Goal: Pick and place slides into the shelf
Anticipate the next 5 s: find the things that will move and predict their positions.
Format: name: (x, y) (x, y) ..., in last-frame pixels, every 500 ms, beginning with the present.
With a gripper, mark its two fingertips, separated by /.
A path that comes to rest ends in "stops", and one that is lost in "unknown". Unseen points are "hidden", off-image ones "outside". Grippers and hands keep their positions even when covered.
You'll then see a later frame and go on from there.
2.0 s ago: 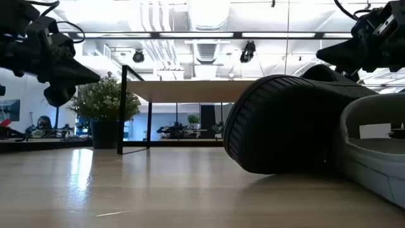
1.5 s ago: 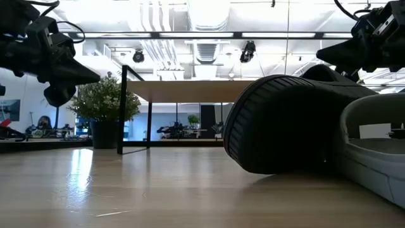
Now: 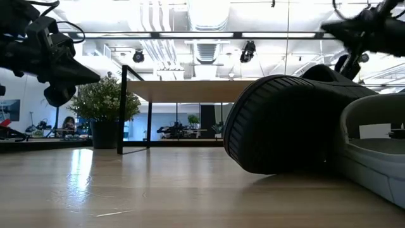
black slide sandal: (300, 120) (300, 120) (300, 120) (300, 120) (300, 120) (300, 120) (300, 120) (300, 120) (300, 120) (293, 121) (281, 123)
light grey slide sandal: (375, 146) (375, 146) (375, 146) (375, 146) (375, 146) (375, 146) (375, 146) (375, 146) (375, 146) (367, 150) (356, 157)
robot's left gripper: (96, 83)/(96, 83) (96, 83)/(96, 83) (96, 82)/(96, 82) (103, 58)/(103, 58) (101, 56)/(101, 56) (102, 58)/(102, 58) (102, 58)/(102, 58) (102, 59)/(102, 59) (102, 59)/(102, 59) (102, 59)/(102, 59) (104, 62)/(104, 62)
robot's right gripper: (321, 24)/(321, 24) outside outside outside outside outside outside outside outside outside outside

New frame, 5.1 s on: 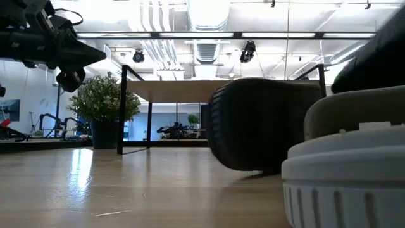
black slide sandal: (381, 62) (290, 15) (245, 19) (248, 51) (251, 60) (252, 65) stops
black slide sandal: (278, 124) (289, 113) (288, 120) (288, 120) (288, 120) (288, 120) (288, 120) (288, 119) (289, 115) (289, 111) (294, 98)
robot's left gripper: (105, 60)/(105, 60) (108, 53)/(108, 53) (109, 51)/(109, 51) (108, 50)/(108, 50) (108, 51)/(108, 51) (108, 50)/(108, 50) (108, 33)/(108, 33) (115, 28)/(115, 28) (117, 27)/(117, 27) (106, 47)/(106, 47) (107, 48)/(107, 48)
robot's right gripper: outside (329, 1)/(330, 1) (255, 29)/(256, 29) (253, 63)/(253, 63) (251, 66)/(258, 64) (260, 54)/(269, 55) outside/(328, 8) (352, 1)/(362, 9) (358, 34)/(365, 37) (293, 73)/(302, 71) (316, 105)/(321, 100)

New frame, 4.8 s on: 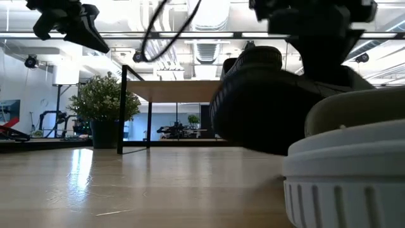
black slide sandal: (290, 109) (300, 81) (309, 53) (264, 34) (205, 18) (190, 45) (191, 63) (193, 66) stops
robot's left gripper: (107, 48)/(107, 48) (108, 49)/(108, 49) (110, 50)/(110, 50) (111, 54)/(111, 54) (102, 31)/(102, 31) (96, 25)/(96, 25) (99, 31)/(99, 31) (101, 30)/(101, 30) outside (164, 41)/(164, 41) (169, 57)/(169, 57)
robot's right gripper: (315, 99)/(321, 94) (325, 109)/(326, 109) (313, 47)/(313, 47) outside outside (188, 44)/(188, 44) (195, 60)/(195, 57) (217, 50)/(218, 47) (262, 20)/(267, 22) (292, 57)/(293, 57) (308, 52)/(308, 52)

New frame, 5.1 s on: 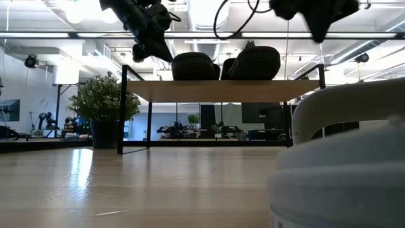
robot's left gripper: (169, 57)/(169, 57) (176, 70)/(176, 70) (176, 67)/(176, 67) (174, 71)/(174, 71) (170, 75)/(170, 75) (178, 85)/(178, 85) (165, 56)/(165, 56) (147, 11)/(147, 11) outside outside (57, 16)/(57, 16)
robot's right gripper: (319, 42)/(320, 42) (283, 32)/(283, 32) (272, 63)/(273, 63) (260, 68)/(260, 68) (274, 41)/(274, 41) (290, 31)/(290, 32) (307, 30)/(307, 31) outside outside outside outside

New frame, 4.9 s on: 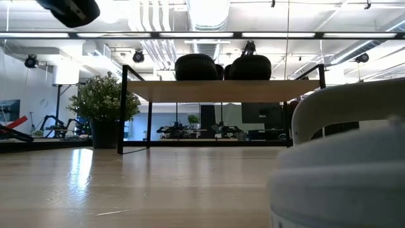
light grey slide sandal: (346, 158) (346, 158) (348, 158) (340, 146) (264, 100) (232, 124) (207, 143) stops
robot's left gripper: (64, 10)/(64, 10) (44, 41)/(44, 41) (42, 36)/(42, 36) (40, 35)/(40, 35) (53, 38)/(53, 38) (54, 38)/(54, 38) (54, 38)/(54, 38) (54, 38)/(54, 38) (54, 37)/(54, 37) (56, 31)/(56, 31) (57, 35)/(57, 35)
robot's right gripper: outside outside/(389, 19) (366, 99)/(358, 88) (355, 136)/(348, 121) (222, 100)/(222, 99) (207, 116)/(207, 114) (228, 128)/(230, 112) (304, 75)/(306, 71) outside outside outside

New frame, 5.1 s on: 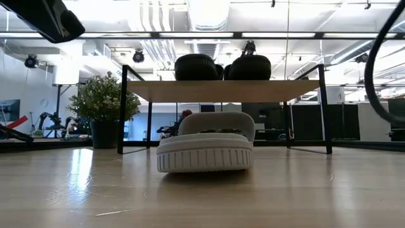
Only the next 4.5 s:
light grey slide sandal: hidden hidden (351, 101) (324, 120) (311, 146) (311, 146) (311, 146) (315, 146) stops
robot's left gripper: (57, 35)/(57, 35) (59, 35)/(59, 35) (61, 36)/(61, 36) (61, 36)/(61, 36) (56, 33)/(56, 33) (35, 57)/(35, 57) (27, 126)/(27, 126) (41, 127)/(41, 127) (42, 127)/(42, 127) (23, 118)/(23, 118)
robot's right gripper: outside outside (333, 100)/(333, 100) (288, 121)/(289, 113) (333, 83)/(336, 79) outside outside (320, 144)/(320, 144) (357, 121)/(358, 121) outside

